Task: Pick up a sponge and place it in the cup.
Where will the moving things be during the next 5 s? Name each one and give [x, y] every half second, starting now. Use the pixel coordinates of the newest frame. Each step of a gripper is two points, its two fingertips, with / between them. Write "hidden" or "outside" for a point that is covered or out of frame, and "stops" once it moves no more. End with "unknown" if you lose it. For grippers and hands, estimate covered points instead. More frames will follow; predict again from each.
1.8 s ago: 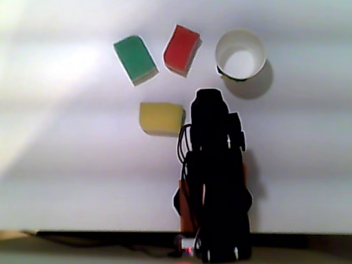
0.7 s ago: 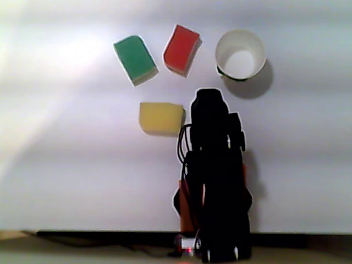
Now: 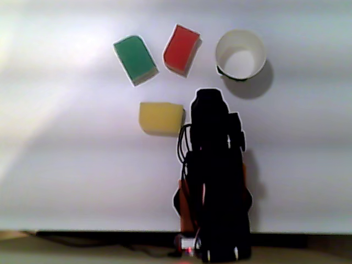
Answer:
red sponge: [181, 51] [181, 51] [181, 51] [181, 51] [181, 51] [183, 53] [179, 56] [177, 55] [175, 43] [184, 30] [209, 33]
black robot gripper: [209, 101]/[210, 106] [211, 110]/[211, 115] [206, 95]/[206, 101] [195, 63]/[197, 75] [186, 39]/[191, 64] [186, 34]/[192, 64] [188, 43]/[192, 63] [188, 47]/[191, 61] [186, 35]/[189, 49] [195, 20]/[198, 34] [218, 22]/[223, 36]

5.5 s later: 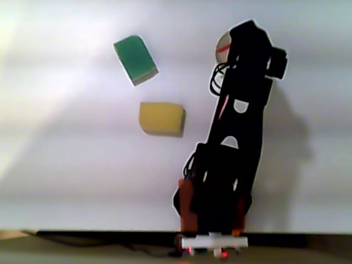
red sponge: [237, 50] [236, 55] [235, 58] stops
black robot gripper: [244, 40]/[250, 53] [241, 33]/[248, 53] [238, 35]/[244, 58] [218, 70]/[219, 87] [213, 91]/[213, 99] [212, 100]/[212, 105] stops

